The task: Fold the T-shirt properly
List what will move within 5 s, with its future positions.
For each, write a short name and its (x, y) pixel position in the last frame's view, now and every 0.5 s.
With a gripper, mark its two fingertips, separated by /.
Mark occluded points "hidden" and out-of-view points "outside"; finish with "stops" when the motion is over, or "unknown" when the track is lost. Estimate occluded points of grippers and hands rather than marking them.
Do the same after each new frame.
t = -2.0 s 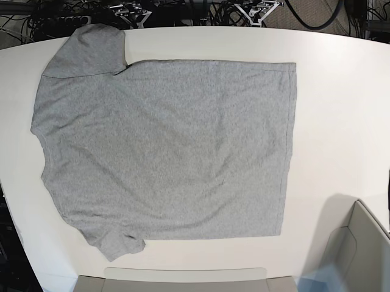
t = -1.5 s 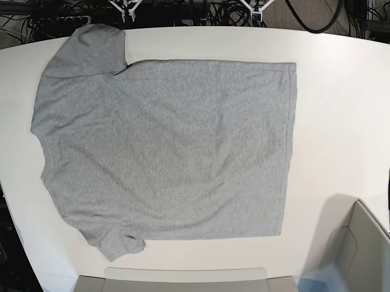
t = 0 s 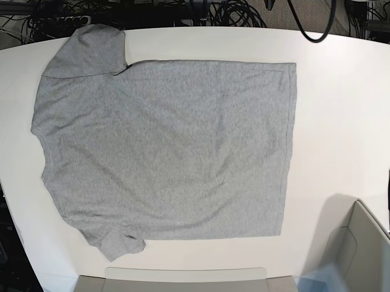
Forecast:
robot's left gripper: outside (276, 13)/(272, 13) (276, 21)/(271, 21) (279, 27)/(275, 26) (288, 31)/(284, 31) (294, 45)/(287, 45) (295, 60)/(284, 60) (302, 58)/(294, 60) (290, 65)/(282, 66) (277, 64)/(276, 64) (292, 68)/(291, 68)
robot's right gripper: outside (105, 11)/(95, 11) (57, 25)/(49, 23) (66, 41)/(58, 38) (80, 45)/(73, 42) (77, 53)/(70, 49) (77, 53)/(70, 49) (77, 53)/(70, 49) (77, 52)/(71, 48) (75, 45)/(75, 45) (72, 57)/(72, 56)

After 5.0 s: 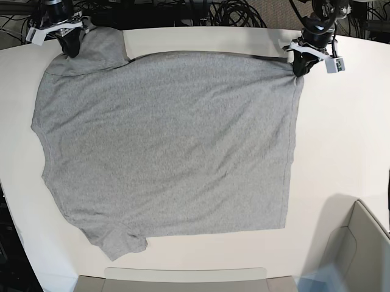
grey T-shirt: (163, 141) (163, 153) (163, 165) (163, 175) (164, 179) stops
robot's left gripper: (292, 68)/(291, 68) (300, 89)/(299, 89) (304, 110)/(303, 110) (307, 122)/(306, 123) (310, 139)/(309, 140) (306, 152)/(305, 153) (307, 157)/(306, 158) (309, 158)/(299, 162) (304, 138)/(293, 142) (299, 129)/(288, 132) (286, 131)/(279, 131)
robot's right gripper: (72, 57)/(72, 56) (63, 86)/(62, 86) (55, 124)/(54, 123) (61, 141)/(61, 141) (59, 154)/(59, 154) (62, 168)/(62, 167) (65, 180)/(64, 180) (64, 190)/(56, 190) (58, 162)/(47, 160) (53, 142)/(42, 140) (59, 134)/(49, 132)

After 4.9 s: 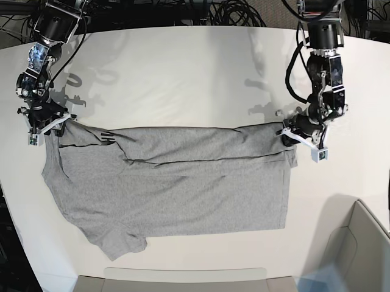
grey T-shirt: (164, 181) (160, 179) (167, 165) (200, 143) (207, 131) (208, 129) (208, 129) (210, 128) (211, 125) stops
robot's left gripper: (292, 131)/(282, 133) (288, 123)/(287, 123) (300, 100)/(299, 101) (335, 79)/(334, 79) (347, 72)/(344, 72) (348, 93)/(337, 92) (344, 129)/(332, 129) (343, 131)/(331, 130) (343, 130)/(331, 130) (343, 129)/(331, 129) (344, 133)/(331, 134)
robot's right gripper: (59, 134)/(49, 132) (47, 133)/(46, 133) (54, 119)/(54, 119) (87, 96)/(86, 96) (95, 79)/(93, 79) (76, 115)/(61, 117) (117, 183)/(104, 187) (122, 163)/(111, 165) (118, 144)/(106, 147) (121, 193)/(109, 196) (137, 185)/(126, 186)

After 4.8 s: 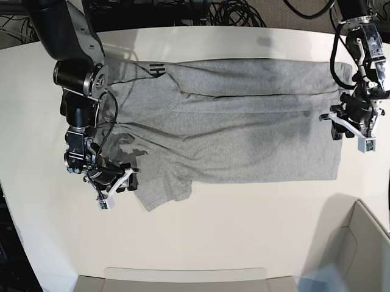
grey T-shirt: (211, 123) (211, 123) (211, 123) (211, 123) (211, 123) (211, 123) (211, 123) (212, 123) (210, 124) (209, 117) (210, 110)
robot's left gripper: (343, 130)/(331, 129) (351, 161)/(337, 166) (347, 164)/(332, 168) (335, 167)/(318, 168) (345, 171)/(330, 175) (337, 172)/(322, 175) (325, 169)/(310, 171) (321, 170)/(320, 170) (329, 166)/(328, 166) (336, 149)/(334, 150) (346, 142)/(345, 142)
robot's right gripper: (134, 184)/(123, 185) (136, 185)/(126, 186) (136, 185)/(125, 186) (137, 185)/(126, 187) (137, 185)/(126, 187) (137, 185)/(126, 187) (135, 186)/(130, 187) (134, 193)/(133, 193) (137, 200)/(136, 200) (124, 188)/(123, 188) (119, 183)/(119, 183)

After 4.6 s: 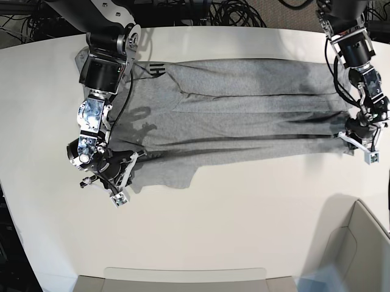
grey T-shirt: (210, 114) (210, 108) (210, 102) (211, 97) (209, 96) (206, 95) stops
robot's left gripper: (343, 145)/(342, 145) (351, 142)/(349, 142) (351, 123)/(350, 123) (350, 108)/(348, 108) (350, 99)/(349, 98) (345, 81)/(344, 81) (357, 93)/(340, 90) (378, 85)/(361, 84) (375, 80)/(359, 80) (382, 90)/(364, 89) (365, 89)/(346, 87)
robot's right gripper: (126, 183)/(125, 183) (114, 179)/(114, 179) (102, 162)/(102, 162) (94, 149)/(94, 149) (91, 129)/(90, 129) (94, 113)/(94, 113) (99, 116)/(90, 120) (104, 111)/(96, 115) (104, 115)/(95, 119) (109, 117)/(100, 122) (113, 118)/(104, 123)

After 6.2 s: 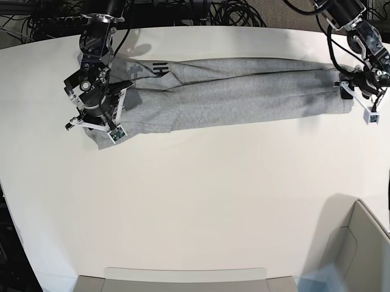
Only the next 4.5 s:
grey T-shirt: (208, 94) (208, 95) (219, 100) (222, 102) (226, 99) (234, 95) (238, 97) (226, 96) (221, 96) (219, 96)
robot's left gripper: (360, 91)/(342, 89) (357, 86)/(340, 84) (343, 92)/(330, 94) (334, 96)/(332, 97) (349, 100)/(348, 100) (373, 100)/(371, 100) (359, 104)/(357, 104) (319, 114)/(317, 113) (275, 107)/(273, 105) (274, 104)/(271, 101)

